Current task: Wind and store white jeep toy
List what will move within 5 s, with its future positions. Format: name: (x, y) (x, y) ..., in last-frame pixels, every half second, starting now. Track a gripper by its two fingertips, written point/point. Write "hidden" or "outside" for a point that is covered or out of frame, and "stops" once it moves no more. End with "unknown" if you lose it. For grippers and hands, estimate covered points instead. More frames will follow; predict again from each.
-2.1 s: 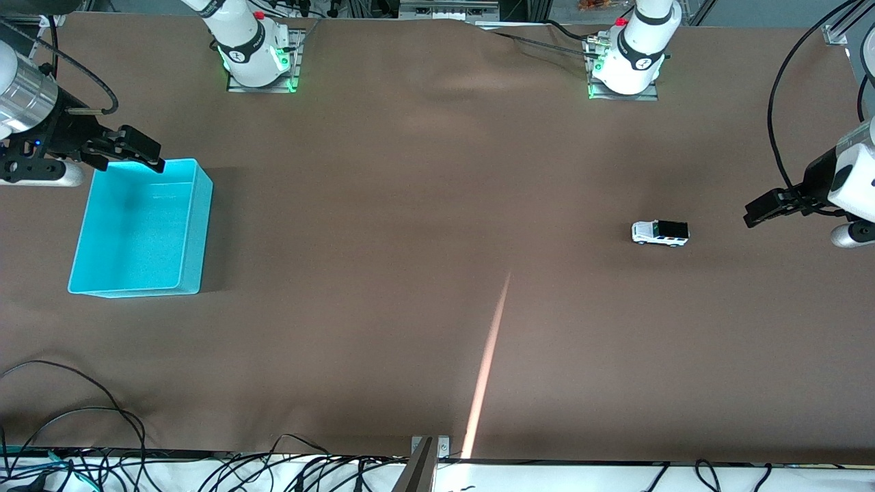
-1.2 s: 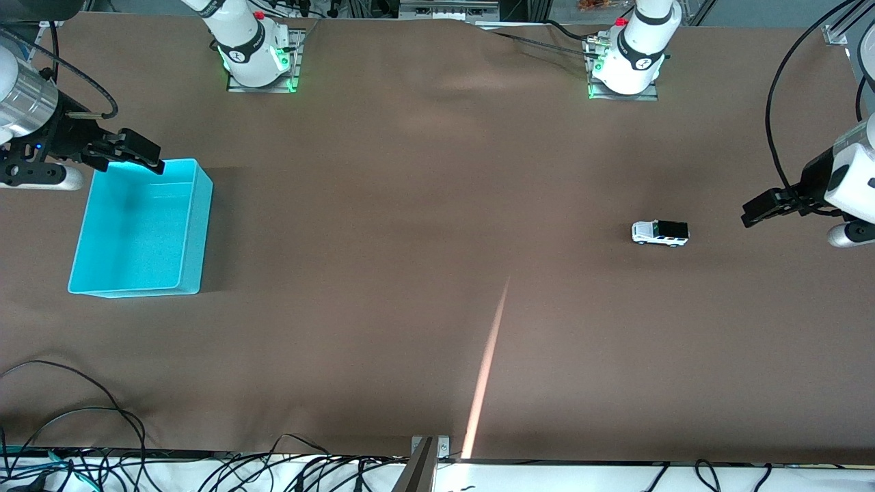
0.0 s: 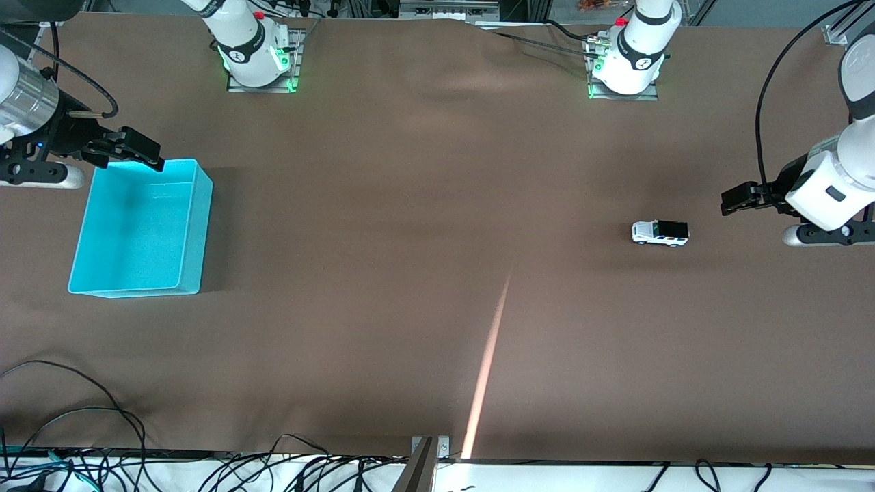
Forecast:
white jeep toy: (660, 234) (660, 234) (660, 234) (660, 234) (660, 234) (660, 234) (660, 234) (642, 232) (619, 231) (603, 231) (621, 235)
robot's left gripper: (725, 210)/(777, 208) (715, 220)/(762, 208) (701, 230)/(734, 199) (684, 241)/(699, 203) (676, 243)/(676, 208) (668, 248)/(666, 214) (670, 242)/(668, 224) (660, 247)/(657, 229) (623, 242)/(621, 224) (611, 238)/(609, 220) (631, 242)/(628, 224)
robot's right gripper: (108, 163)/(159, 166) (107, 163)/(158, 165) (105, 164)/(157, 166) (100, 160)/(151, 164) (101, 159)/(152, 163) (97, 160)/(148, 164) (92, 162)/(143, 167) stops

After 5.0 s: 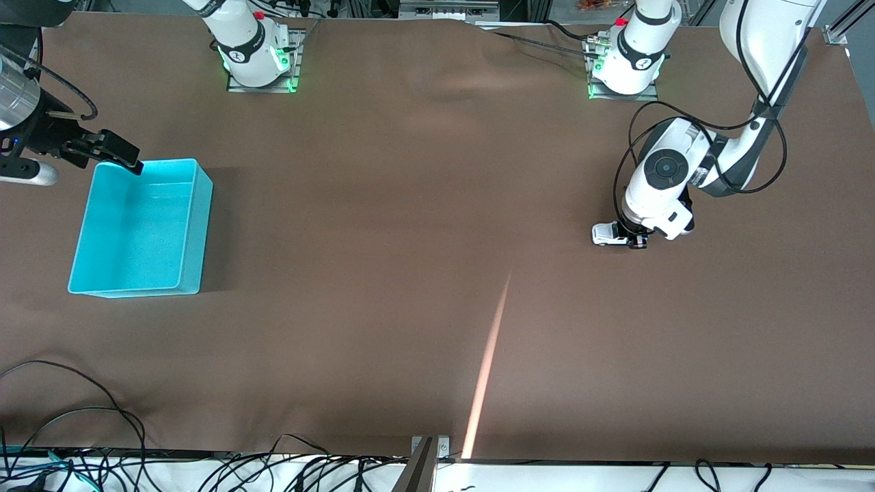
white jeep toy: (619, 235) (642, 238) (654, 239) (645, 238) (635, 237) (619, 236) (550, 233) (471, 229) (393, 225) (316, 222) (238, 219)
robot's left gripper: (630, 242)/(627, 224) (648, 244)/(646, 226) (680, 247)/(678, 230) (696, 248)/(694, 231) (698, 255)/(693, 222) stops

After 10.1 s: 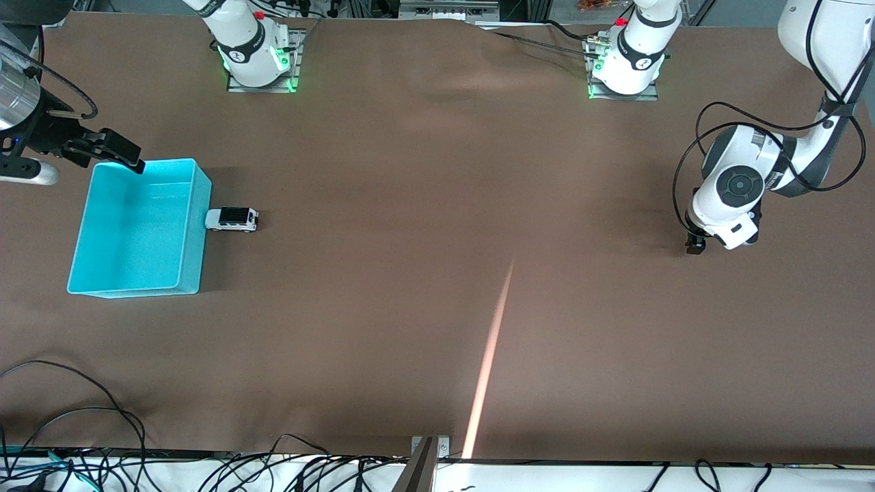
robot's left gripper: (690, 244)/(693, 210) (690, 244)/(693, 210) (754, 259)/(765, 219) (741, 262)/(760, 225) (733, 257)/(771, 229) (740, 250)/(784, 230) (752, 240)/(800, 222) (758, 232)/(806, 213) (724, 203)/(776, 193) (719, 190)/(771, 181) (721, 187)/(772, 178)
robot's right gripper: (90, 163)/(140, 168) (101, 169)/(149, 174) (137, 187)/(179, 197) (181, 192)/(214, 209) (200, 187)/(224, 212) (216, 191)/(229, 220) (222, 194)/(230, 224) (224, 199)/(230, 229) (229, 206)/(233, 228) (233, 214)/(236, 230) (219, 211)/(226, 228)

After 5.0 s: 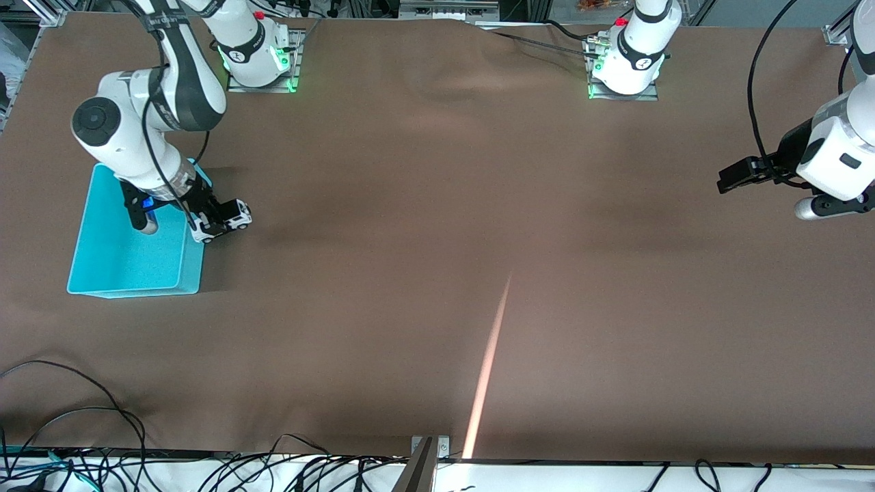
white jeep toy: (221, 220) (172, 210) (142, 207) (143, 211) (150, 215) stops
robot's right gripper: (219, 211)/(225, 228) (166, 201)/(181, 214) (122, 194)/(139, 203) (137, 205)/(154, 213) (143, 207)/(159, 215) (142, 210)/(159, 217) (137, 204)/(162, 217) (117, 207)/(147, 223) (112, 194)/(145, 210) (120, 181)/(162, 192) (91, 163)/(139, 174)

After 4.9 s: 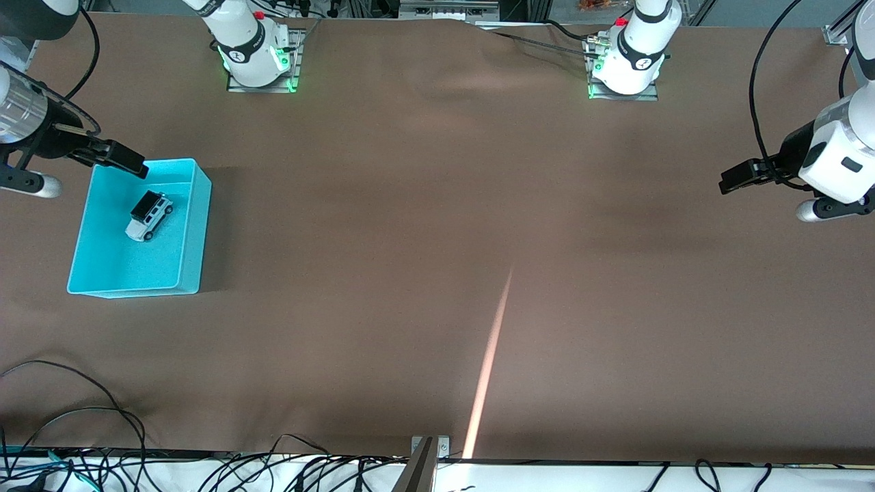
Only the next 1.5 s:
robot's right gripper: (95, 162)/(143, 173) (94, 168)/(142, 178) (117, 173)/(166, 181) (109, 173)/(158, 182)

